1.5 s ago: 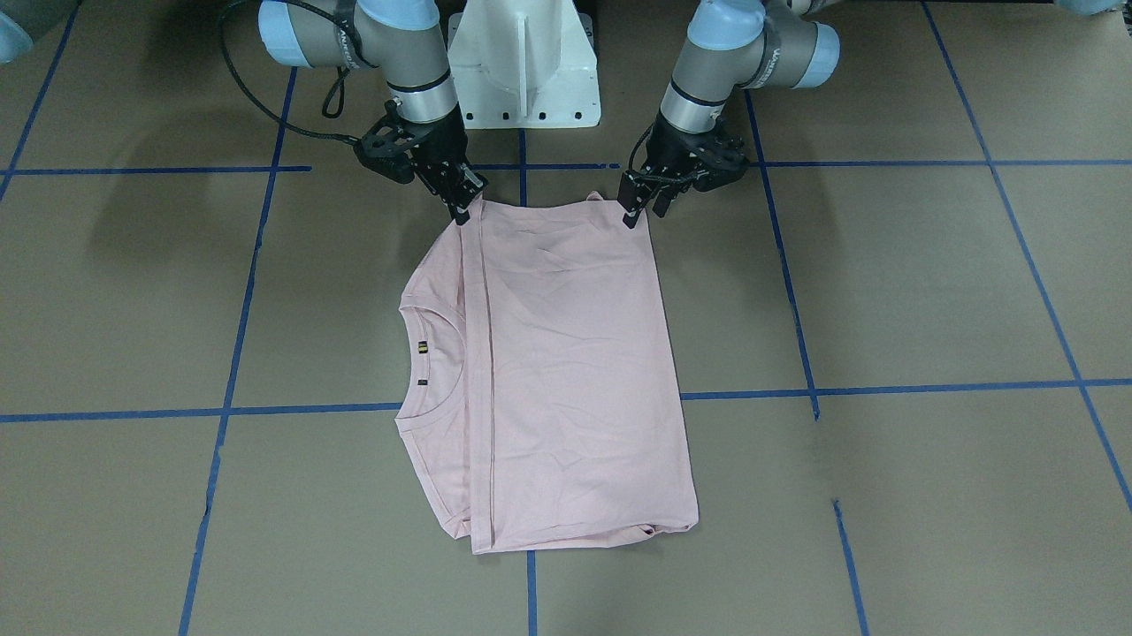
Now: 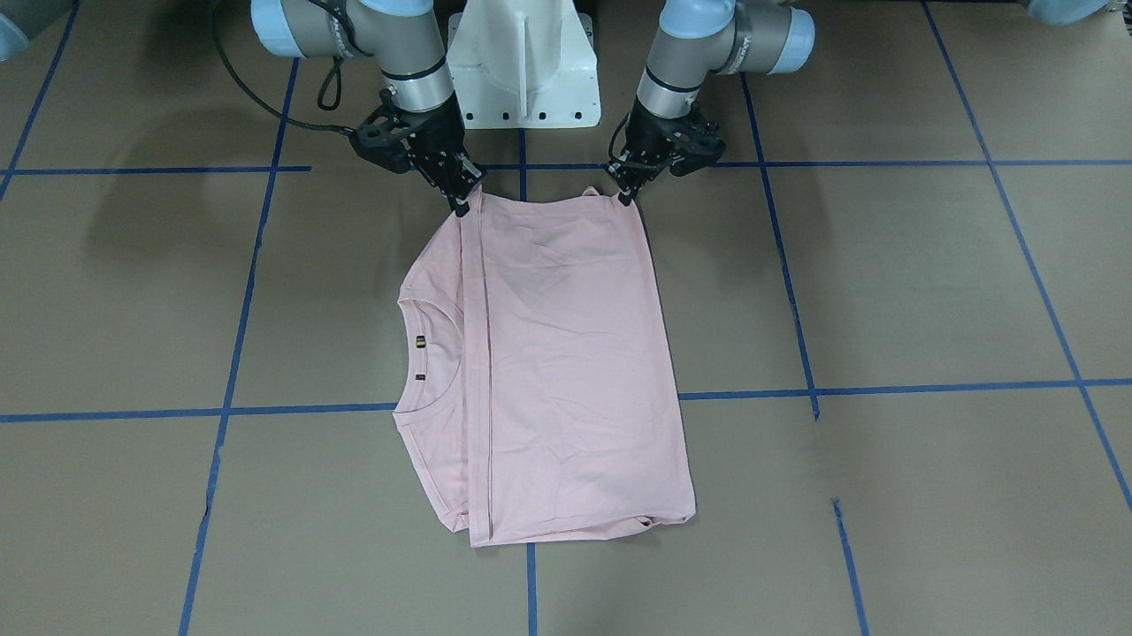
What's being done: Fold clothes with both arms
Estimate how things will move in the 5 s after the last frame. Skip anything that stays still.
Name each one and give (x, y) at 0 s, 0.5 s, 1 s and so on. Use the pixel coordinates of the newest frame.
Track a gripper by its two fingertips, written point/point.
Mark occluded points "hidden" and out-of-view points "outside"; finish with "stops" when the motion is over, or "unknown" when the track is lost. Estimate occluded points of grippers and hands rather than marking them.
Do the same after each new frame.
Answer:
pink t-shirt: (547, 373) (534, 360) (522, 347) (516, 345) (514, 352) stops
robot's left gripper: (624, 205)/(623, 205) (610, 137)/(609, 137) (631, 199)/(631, 199) (634, 320)/(633, 320) (636, 353)/(635, 353) (678, 455)/(657, 461) (732, 454)/(677, 462) (878, 412)/(817, 405) (1118, 372)/(1037, 349) outside outside
robot's right gripper: (463, 214)/(462, 213) (450, 136)/(449, 135) (443, 213)/(441, 213) (448, 337)/(447, 336) (441, 353)/(440, 352) (429, 467)/(407, 449) (341, 517)/(294, 479) (142, 516)/(85, 494) outside outside outside

